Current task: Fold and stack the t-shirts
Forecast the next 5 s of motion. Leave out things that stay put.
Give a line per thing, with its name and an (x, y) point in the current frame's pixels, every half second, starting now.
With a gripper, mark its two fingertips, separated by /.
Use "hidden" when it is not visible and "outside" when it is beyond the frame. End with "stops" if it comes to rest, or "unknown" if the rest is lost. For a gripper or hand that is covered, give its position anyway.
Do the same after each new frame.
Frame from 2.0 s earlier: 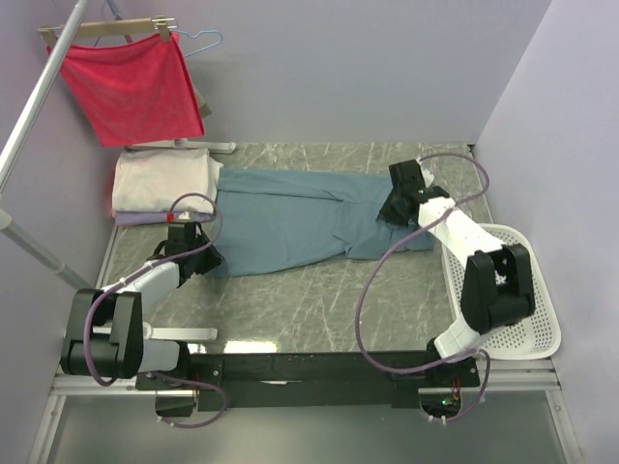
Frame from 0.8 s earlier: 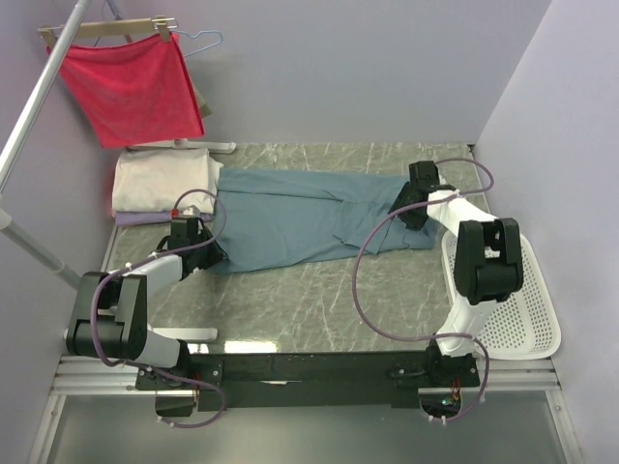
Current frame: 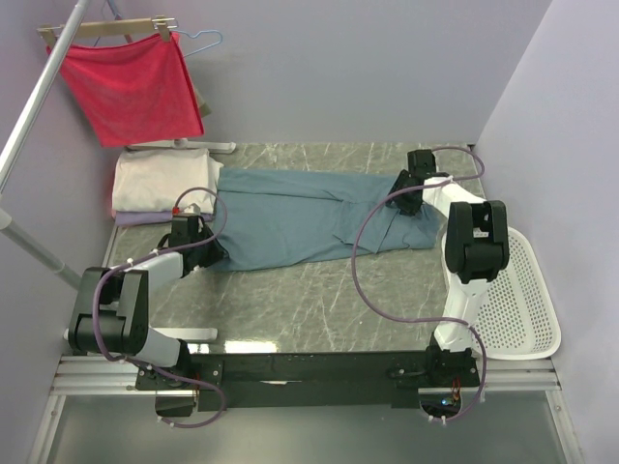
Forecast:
blue-grey t-shirt: (317, 218) (317, 218) (317, 218) (318, 218) (321, 223) (323, 226) (324, 228) (324, 228) (325, 226) (325, 218) (324, 212)
robot's left gripper: (224, 254)/(227, 253) (226, 253)/(229, 251) (226, 252)/(229, 251) (223, 253)/(227, 251) (213, 259)/(222, 253) (205, 279)/(217, 269) (208, 267)/(209, 267) (210, 265)/(210, 265) (213, 248)/(213, 248) (220, 222)/(221, 222) (223, 214)/(223, 214)
robot's right gripper: (388, 205)/(400, 211) (391, 204)/(397, 208) (391, 208)/(391, 208) (405, 209)/(405, 209) (395, 256)/(395, 256) (394, 268)/(394, 268) (395, 268)/(395, 268) (402, 278)/(402, 278) (407, 258)/(407, 258) (412, 223)/(412, 223) (412, 200)/(412, 200)

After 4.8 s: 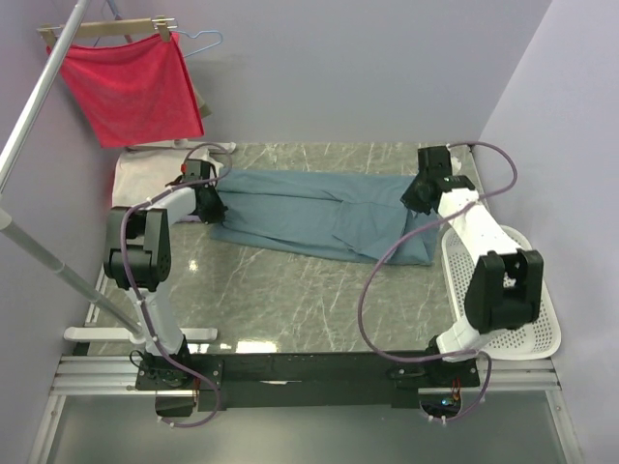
blue-grey t-shirt: (324, 214) (324, 210) (324, 208) (324, 208) (324, 208) (325, 209) (326, 210) (333, 227) (339, 250) (339, 259) (339, 259)
robot's left gripper: (223, 219)/(223, 219) (222, 212)/(223, 211) (217, 213)/(217, 213) (219, 206)/(219, 206) (206, 190)/(231, 176) (245, 183)/(266, 172) (251, 195)/(273, 185) (270, 247)/(294, 240) (306, 303)/(333, 304) (306, 208)/(335, 208) (336, 208)/(358, 210)
robot's right gripper: (408, 204)/(408, 204) (417, 191)/(417, 191) (421, 184)/(421, 184) (421, 181)/(421, 181) (401, 168)/(417, 181) (378, 186)/(395, 198) (381, 197)/(398, 207) (375, 190)/(393, 198) (346, 193)/(365, 197) (392, 136)/(416, 145) (384, 208)/(406, 218)

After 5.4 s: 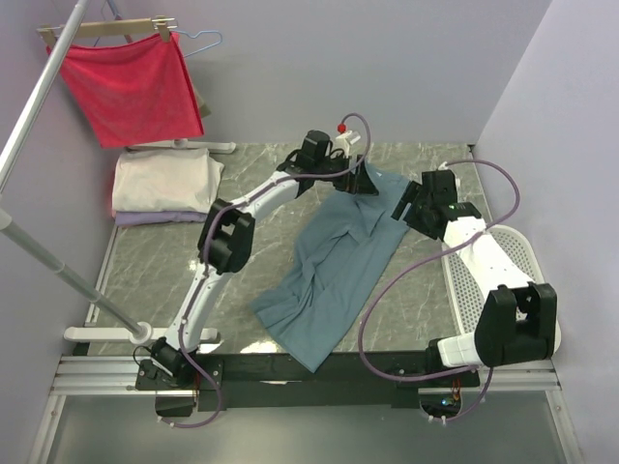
blue-grey t-shirt: (339, 259) (333, 261) (311, 241) stops
robot's left gripper: (364, 191)/(379, 194) (362, 207)/(380, 208) (302, 180)/(321, 174) (306, 183)/(329, 181) (267, 186)/(295, 181) (260, 209)/(288, 203) (258, 208)/(286, 202) (259, 208)/(287, 203) (260, 211)/(287, 204) (257, 216)/(284, 208) (254, 213)/(281, 205)
robot's right gripper: (395, 216)/(418, 229) (386, 225)/(409, 235) (371, 240)/(395, 249) (362, 239)/(385, 247) (328, 185)/(346, 191) (310, 173)/(324, 178) (308, 183)/(321, 187) (310, 186)/(310, 187) (301, 195)/(301, 195) (288, 207)/(298, 205) (292, 208)/(303, 206)

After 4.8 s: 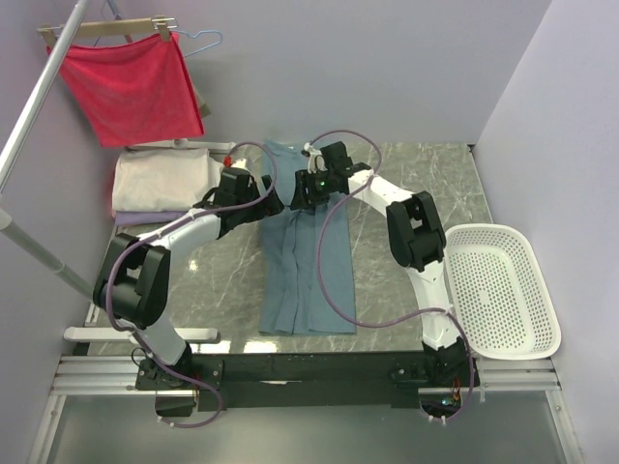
robot's left gripper: (256, 214)/(283, 206) (251, 229)/(279, 221) (267, 299)/(295, 295) (261, 306)/(289, 296) (252, 322)/(279, 308) (240, 323)/(271, 312) (250, 332)/(279, 321) (255, 346)/(273, 341) (270, 346)/(270, 346) (260, 345)/(260, 345) (265, 342)/(265, 342)
robot's right gripper: (290, 209)/(301, 207) (318, 210)/(332, 209) (332, 282)/(346, 280) (326, 287)/(340, 285) (329, 303)/(344, 303) (339, 289)/(362, 287) (352, 309)/(375, 311) (355, 326)/(375, 330) (352, 327)/(361, 329) (355, 317)/(367, 318) (311, 295)/(324, 293)

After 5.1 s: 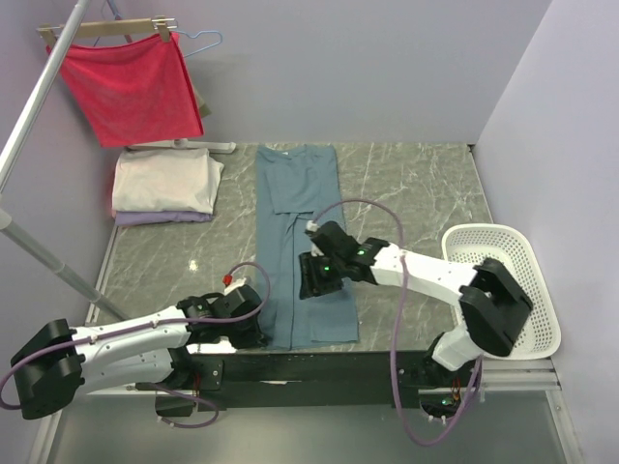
robot's left gripper: (264, 342)/(264, 342) (255, 342)/(255, 342) (250, 344)/(260, 341) (242, 343)/(270, 331) (240, 343)/(267, 331) stops
robot's right gripper: (300, 297)/(312, 295) (267, 314)/(279, 309) (256, 315)/(267, 309) (265, 316)/(276, 309) (281, 312)/(293, 305) (289, 310)/(302, 303) (276, 314)/(289, 306) (288, 317)/(295, 312) (286, 310)/(286, 310) (303, 312)/(303, 312) (317, 312)/(343, 302)

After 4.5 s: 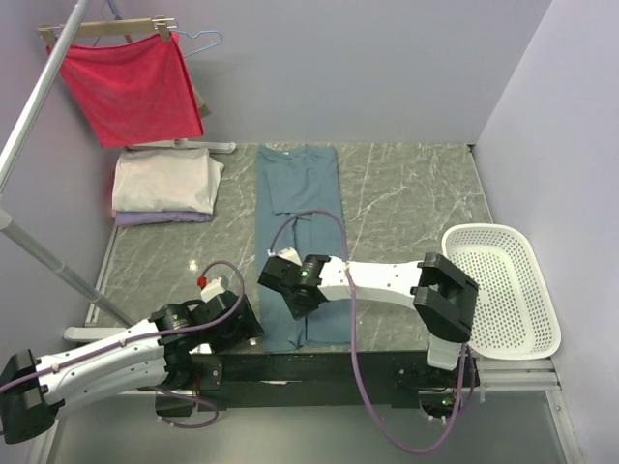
robot's left gripper: (235, 343)/(262, 331) (235, 342)/(262, 331) (258, 328)/(286, 323) (267, 328)/(289, 324) (269, 336)/(280, 334) (276, 338)/(276, 338) (264, 340)/(280, 336) (258, 350)/(287, 342) (270, 353)/(291, 349) (271, 351)/(272, 351) (270, 324)/(270, 324)
robot's right gripper: (303, 312)/(303, 312) (317, 311)/(343, 302) (340, 303)/(366, 298) (340, 316)/(364, 312) (346, 321)/(357, 320) (356, 319)/(356, 319) (352, 316)/(370, 319) (359, 328)/(384, 334) (350, 329)/(369, 335) (357, 332)/(357, 332) (353, 300)/(353, 300)

